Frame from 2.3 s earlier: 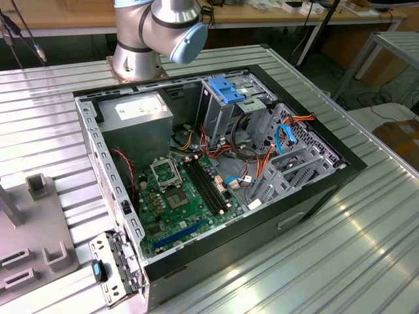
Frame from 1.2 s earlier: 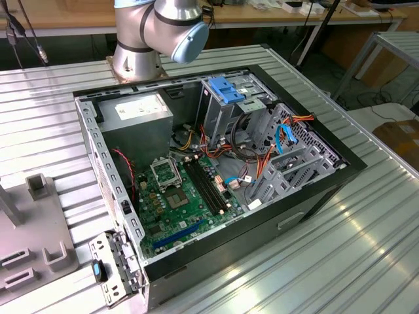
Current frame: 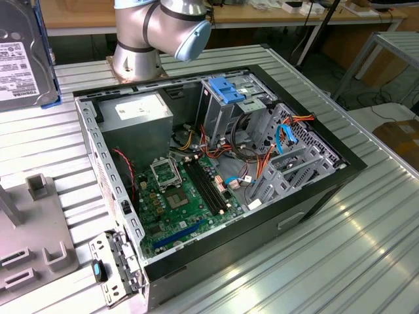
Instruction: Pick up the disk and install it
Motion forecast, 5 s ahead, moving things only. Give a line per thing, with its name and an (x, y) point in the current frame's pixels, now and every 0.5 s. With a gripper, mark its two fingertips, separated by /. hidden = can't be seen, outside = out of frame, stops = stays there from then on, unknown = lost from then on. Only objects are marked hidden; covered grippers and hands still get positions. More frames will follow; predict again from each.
hard disk in blue caddy: (9, 48) (29, 46) (49, 44) (69, 43) (93, 41) (113, 39) (126, 38) (134, 37) (139, 36) (155, 34) (175, 32)
gripper: outside outside (10, 10)/(15, 21) (39, 9)/(44, 20) (67, 8)/(73, 18) (91, 7)/(99, 17) (108, 7)/(116, 17) (114, 7)/(122, 16) (117, 7)/(125, 16) (136, 6)/(144, 15) (157, 6)/(166, 15)

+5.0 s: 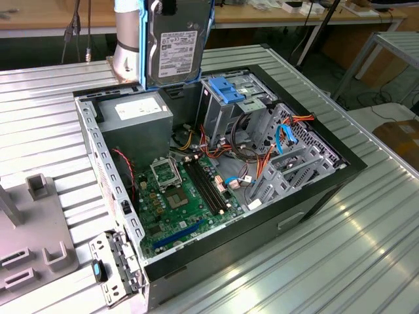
hard disk in blue caddy: (175, 32) (192, 31) (208, 30) (222, 29) (231, 28) (237, 28) (241, 30) (246, 34) (255, 42) (261, 47) (267, 53)
gripper: (157, 6)/(166, 15) (178, 6)/(187, 14) (196, 5)/(205, 13) (210, 5)/(220, 13) (221, 5)/(231, 12) (229, 5)/(238, 12) (233, 7)/(243, 14) (239, 12)/(249, 19) (247, 17)/(258, 26) (254, 22)/(265, 31) (260, 28)/(272, 36)

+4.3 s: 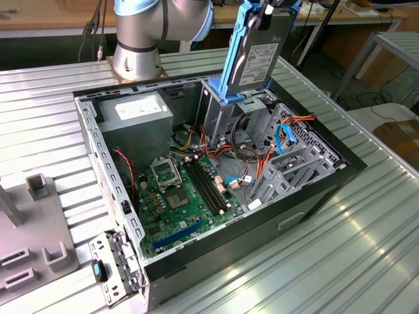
hard disk in blue caddy: (259, 45) (264, 51) (270, 56) (275, 61) (284, 69) (291, 75) (297, 82) (305, 88) (311, 95) (319, 101) (325, 101)
gripper: (252, 21)/(262, 29) (258, 25)/(269, 34) (264, 30)/(275, 39) (270, 35)/(282, 44) (280, 43)/(293, 52) (288, 48)/(301, 59) (295, 53)/(308, 64) (303, 60)/(317, 71) (311, 65)/(325, 77) (319, 72)/(334, 84) (328, 71)/(343, 82)

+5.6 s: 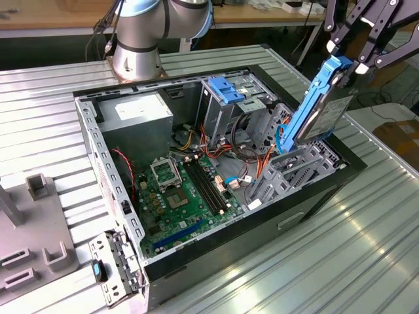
hard disk in blue caddy: (329, 102) (328, 103) (327, 106) (325, 111) (322, 116) (319, 121) (318, 124) (316, 126) (315, 128) stops
gripper: (330, 73)/(345, 85) (330, 74)/(345, 85) (329, 76)/(344, 88) (326, 82)/(340, 94) (321, 90)/(334, 102) (319, 95)/(332, 107) (318, 96)/(331, 108) (318, 98)/(331, 110) (313, 105)/(325, 117) (315, 101)/(328, 113) (314, 102)/(327, 113)

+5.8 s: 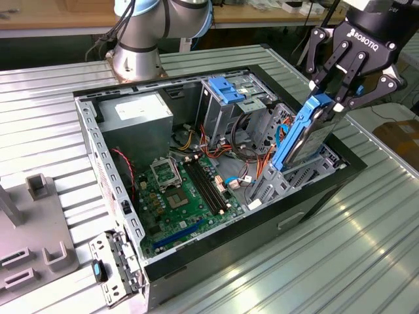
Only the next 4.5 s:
hard disk in blue caddy: (313, 132) (310, 136) (307, 141) (304, 145) (301, 150) (298, 155) (295, 160) (291, 166) (287, 172) (284, 177)
gripper: (313, 104)/(325, 116) (309, 110)/(322, 121) (306, 115)/(318, 127) (302, 122)/(313, 133) (297, 130)/(308, 141) (294, 134)/(305, 146) (293, 137)/(303, 148) (292, 136)/(303, 148) (289, 131)/(309, 152) (291, 130)/(311, 151)

